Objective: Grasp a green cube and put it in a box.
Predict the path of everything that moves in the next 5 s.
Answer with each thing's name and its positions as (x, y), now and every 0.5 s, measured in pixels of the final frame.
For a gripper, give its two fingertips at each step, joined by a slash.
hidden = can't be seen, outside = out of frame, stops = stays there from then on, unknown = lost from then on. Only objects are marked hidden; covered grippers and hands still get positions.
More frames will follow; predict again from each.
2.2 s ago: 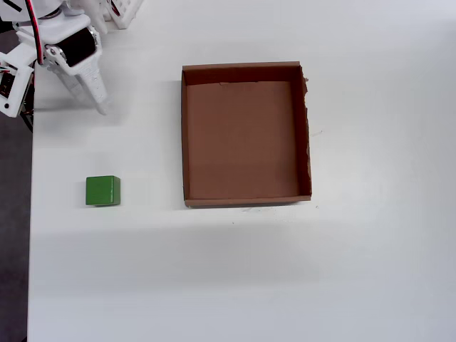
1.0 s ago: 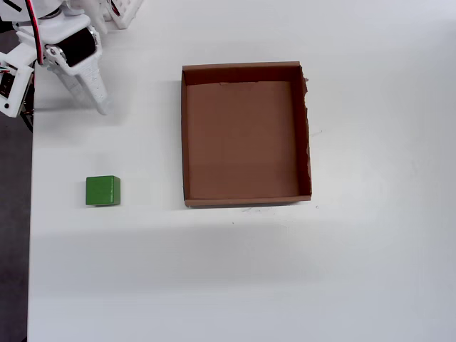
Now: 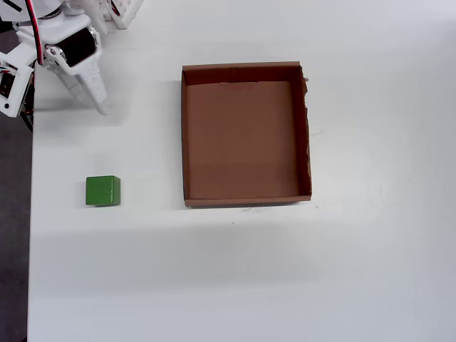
gripper: (77, 71)/(81, 75) (77, 71)/(81, 75) (77, 71)/(81, 75) (77, 71)/(81, 75) (77, 71)/(81, 75) (75, 71)/(79, 75) (73, 66)/(76, 69) (57, 82)/(62, 87) (53, 141)/(62, 150) (62, 172)/(75, 177) (76, 181)/(89, 185)

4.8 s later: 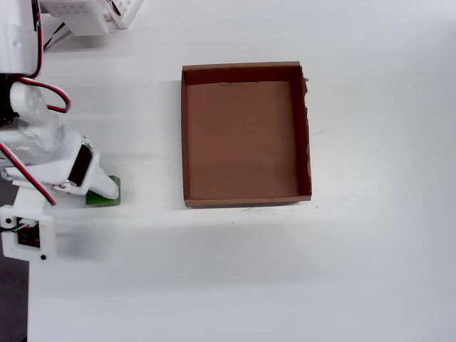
green cube: (103, 191) (103, 191) (103, 191) (102, 192) (103, 191) (124, 184) (181, 160) (227, 139) (237, 136) stops
gripper: (70, 178)/(83, 183) (82, 178)/(95, 182) (84, 181)/(92, 183) (84, 181)/(86, 181) (83, 178)/(84, 178) (99, 171)/(99, 171) (172, 154)/(172, 154) (206, 133)/(207, 133) (213, 127)/(213, 127) (214, 125)/(217, 125) (161, 136)/(167, 139)

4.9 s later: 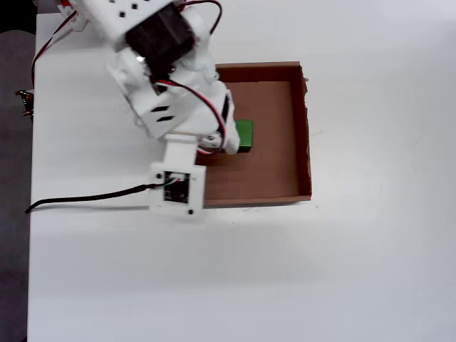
gripper: (188, 136)/(194, 138) (74, 87)/(79, 92) (75, 70)/(78, 75) (79, 72)/(83, 76) stops

